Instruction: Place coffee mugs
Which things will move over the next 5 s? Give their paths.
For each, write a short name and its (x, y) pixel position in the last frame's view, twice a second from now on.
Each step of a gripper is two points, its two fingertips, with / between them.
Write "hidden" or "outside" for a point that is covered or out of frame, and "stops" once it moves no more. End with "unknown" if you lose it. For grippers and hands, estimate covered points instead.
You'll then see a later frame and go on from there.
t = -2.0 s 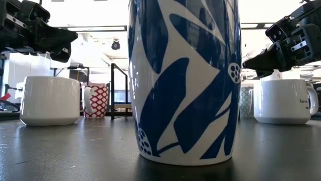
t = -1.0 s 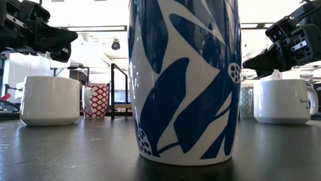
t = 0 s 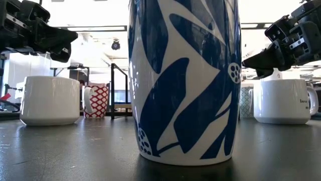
right gripper: (242, 62)/(243, 65) (239, 61)/(240, 64) (236, 55)/(237, 59) (232, 43)/(234, 46) (235, 37)/(237, 41) (244, 40)/(248, 44) (241, 46)/(249, 50) (244, 46)/(253, 49) (252, 58)/(261, 58) (256, 70)/(266, 69) (253, 87)/(262, 87)

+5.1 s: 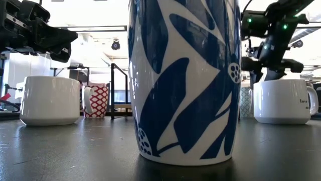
green patterned mug: (242, 101) (242, 101) (243, 101) (243, 98) (242, 85) (240, 56) hidden hidden hidden hidden hidden
right gripper: (252, 91)/(260, 92) (251, 99)/(258, 101) (254, 98)/(256, 99) (253, 95)/(255, 96) (251, 80)/(253, 80) (246, 54)/(248, 54) (230, 42)/(232, 43) (211, 52)/(213, 52) (206, 67)/(208, 68) (207, 79)/(209, 80) (206, 83)/(211, 84)

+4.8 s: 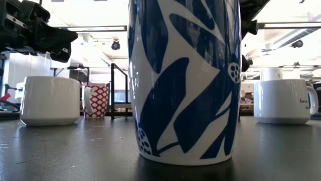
right gripper: (208, 83)/(211, 83) (202, 84)/(211, 85) (196, 69)/(208, 70) (191, 54)/(202, 55) (186, 43)/(197, 44) (184, 40)/(196, 41) (185, 41)/(196, 42) (186, 43)/(198, 44) (189, 46)/(200, 47) (191, 49)/(202, 50) (192, 51)/(203, 52)

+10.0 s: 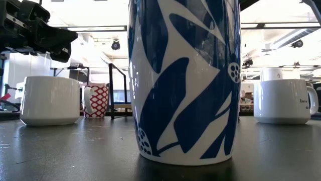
white mug with black lettering: (284, 102) (284, 102) (284, 102) (284, 102) (284, 102) (284, 102) (277, 102) (258, 102) (248, 100) hidden hidden
right gripper: (192, 52)/(204, 53) (196, 50)/(206, 51) (218, 50)/(226, 49) (268, 49)/(272, 49) (301, 68)/(306, 69) (302, 84)/(309, 80) (297, 93)/(301, 91) (282, 102)/(286, 102) (273, 102)/(277, 102) (233, 70)/(236, 71) (211, 53)/(214, 53)

